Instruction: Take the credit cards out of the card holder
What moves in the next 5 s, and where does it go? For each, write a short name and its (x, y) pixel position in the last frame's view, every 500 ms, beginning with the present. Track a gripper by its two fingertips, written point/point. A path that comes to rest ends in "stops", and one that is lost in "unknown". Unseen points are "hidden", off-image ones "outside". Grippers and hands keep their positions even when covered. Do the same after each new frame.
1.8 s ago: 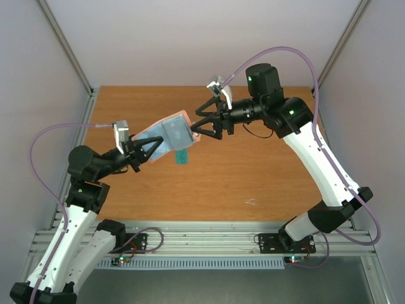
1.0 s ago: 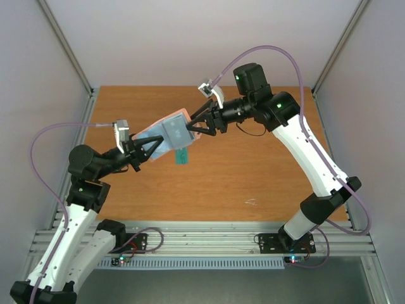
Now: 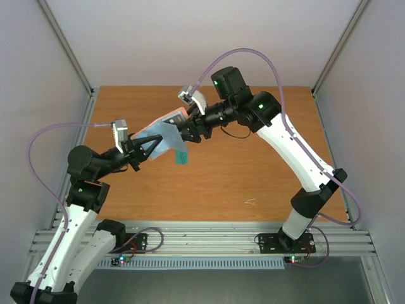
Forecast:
pink card holder with clear sleeves: (163, 133) (164, 134) (164, 135) (164, 136) (162, 131) (161, 128) (161, 130) (164, 132) (158, 131) (155, 131) (159, 133)
black VIP card: hidden hidden hidden hidden hidden (161, 130) (156, 134) (154, 137) (150, 136) (148, 136) (151, 138)
black VIP card: (176, 128) (178, 130) (177, 132) (177, 134) (174, 129) (171, 125) (170, 127) (175, 130) (168, 127) (165, 126) (170, 128)
robot's left gripper: (160, 136)/(160, 136) (160, 136)/(160, 136) (159, 136)/(160, 136) (159, 136)/(159, 136) (156, 131)/(160, 137) (151, 125)/(160, 135) (152, 127)/(158, 133) (156, 132)/(156, 132) (151, 130)/(152, 130) (153, 130)/(154, 130) (158, 135)/(158, 135)
robot's right gripper: (175, 139)/(175, 122) (181, 148)/(179, 127) (185, 149)/(182, 132) (183, 140)/(181, 133) (175, 129)/(175, 128) (172, 124)/(173, 123) (169, 129)/(169, 127) (179, 129)/(179, 128) (191, 114)/(195, 104) (164, 135)/(165, 127) (163, 132)/(163, 126)

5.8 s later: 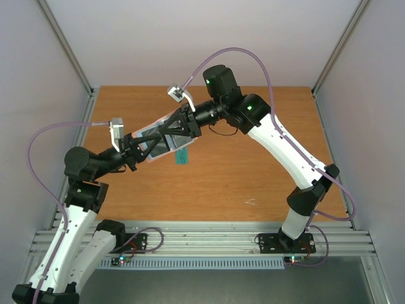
pink card holder with clear sleeves: (165, 136) (164, 134) (166, 131) (164, 130) (163, 130) (159, 129) (139, 129) (132, 140) (132, 142) (132, 143) (137, 140)
black VIP card: (156, 141) (165, 136) (168, 133) (167, 132) (171, 130) (181, 124) (206, 109) (213, 143) (213, 153) stops
black VIP card: (178, 132) (177, 128) (181, 125) (178, 123) (177, 123) (175, 122) hidden hidden hidden hidden hidden
robot's left gripper: (159, 135)/(159, 136) (158, 134)/(160, 138) (159, 136)/(160, 136) (159, 135)/(159, 135) (158, 134)/(158, 134) (158, 133)/(158, 134) (134, 134)/(135, 134) (130, 139)/(131, 139) (130, 141)/(131, 141) stops
robot's right gripper: (160, 132)/(160, 132) (172, 124)/(172, 124) (175, 125)/(175, 124) (175, 130)/(175, 129) (176, 129)/(176, 129) (186, 124)/(186, 124) (215, 107)/(215, 107) (211, 140)/(211, 140) (212, 148)/(212, 148) (211, 149)/(211, 149) (206, 152)/(207, 152)

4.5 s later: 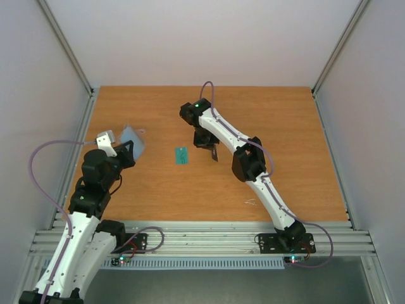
pink card holder with clear sleeves: (132, 143) (137, 141) (148, 135) (159, 131) (165, 132) (167, 127) (175, 114) (168, 119) (156, 124) (151, 124) (148, 120)
black VIP card: hidden hidden hidden (171, 125) (179, 128) (180, 124) (185, 112) (177, 119) (164, 124) (159, 124) (158, 120)
robot's left gripper: (130, 142)/(131, 142) (130, 143)/(131, 143) (132, 142)/(133, 142) (154, 136)/(155, 137) (154, 139)/(155, 140) (152, 134)/(153, 136) (127, 127)/(136, 127) (153, 126)/(157, 129) (152, 127)/(155, 128) (152, 124)/(155, 126) (148, 118)/(150, 119)
robot's right gripper: (211, 149)/(211, 149) (206, 152)/(208, 152) (197, 151)/(203, 149) (197, 108)/(209, 91) (190, 127)/(187, 104) (184, 124)/(184, 123) (196, 108)/(196, 107) (180, 119)/(181, 118) (168, 124)/(168, 124) (164, 123)/(165, 123) (163, 120)/(163, 120)

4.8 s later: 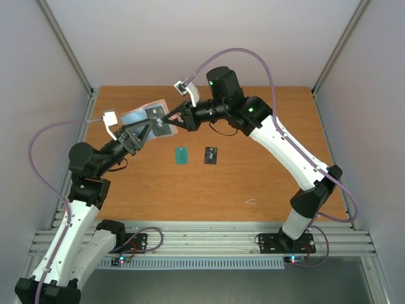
pink card holder with clear sleeves: (149, 121) (146, 119) (142, 116) (141, 120) (145, 125) (147, 128) (149, 124) (151, 122) (184, 110) (230, 103) (249, 107)
black VIP card: (158, 121) (157, 119) (153, 115) (149, 122) (153, 126) (155, 129) (154, 126) (156, 124) (161, 126) (185, 139) (208, 150)
robot's left gripper: (150, 121)/(152, 122) (147, 116)/(147, 116) (144, 114)/(144, 114) (146, 115)/(146, 115) (151, 122)/(151, 122) (151, 124)/(151, 124) (148, 123)/(150, 126) (149, 125)/(149, 125) (148, 123)/(148, 123) (181, 137)/(181, 137) (207, 146)/(207, 146)
robot's right gripper: (164, 121)/(164, 120) (162, 119)/(163, 118) (159, 115)/(159, 114) (154, 119)/(154, 117) (158, 131)/(158, 123) (167, 128)/(166, 128) (171, 124)/(171, 124) (174, 122)/(174, 122) (209, 104)/(209, 104) (241, 106)/(241, 106) (256, 112)/(257, 112)

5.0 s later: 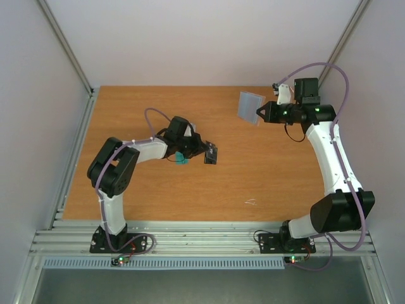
pink card holder with clear sleeves: (251, 108) (247, 107) (245, 107) (236, 105) (207, 128) (192, 144) (188, 145) (187, 144) (186, 142) stops
robot's left gripper: (208, 147)/(208, 147) (208, 148)/(208, 148) (202, 152)/(207, 149) (200, 142)/(210, 139) (186, 138)/(192, 155) (181, 140)/(183, 153) (181, 145)/(182, 145) (179, 142)/(179, 143) stops
robot's right gripper: (257, 112)/(257, 111) (255, 111)/(255, 111) (254, 111)/(254, 111) (249, 106)/(249, 106) (222, 130)/(223, 130) (211, 146)/(211, 145) (196, 149)/(196, 143) (202, 150)/(203, 131) (209, 145)/(211, 131) (197, 144)/(200, 129) (186, 143)/(186, 133)

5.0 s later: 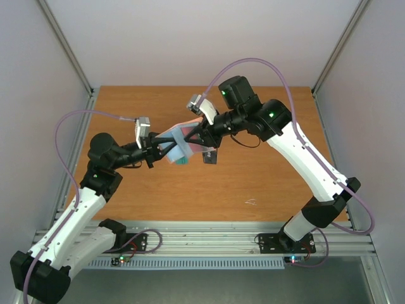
robot's left gripper: (178, 139)/(178, 139) (174, 129)/(180, 142) (176, 134)/(176, 134) (176, 134)/(176, 134) (175, 134)/(175, 135) (175, 134)/(175, 135) (176, 135)/(176, 135) (177, 137)/(177, 137) stops
robot's right gripper: (186, 141)/(186, 135) (183, 138)/(183, 136) (194, 140)/(195, 128) (199, 142)/(201, 127) (198, 144)/(198, 139) (197, 143)/(197, 140) (199, 142)/(200, 139) (205, 142)/(205, 138) (208, 142)/(209, 138) (203, 143)/(204, 137) (200, 138)/(201, 130)

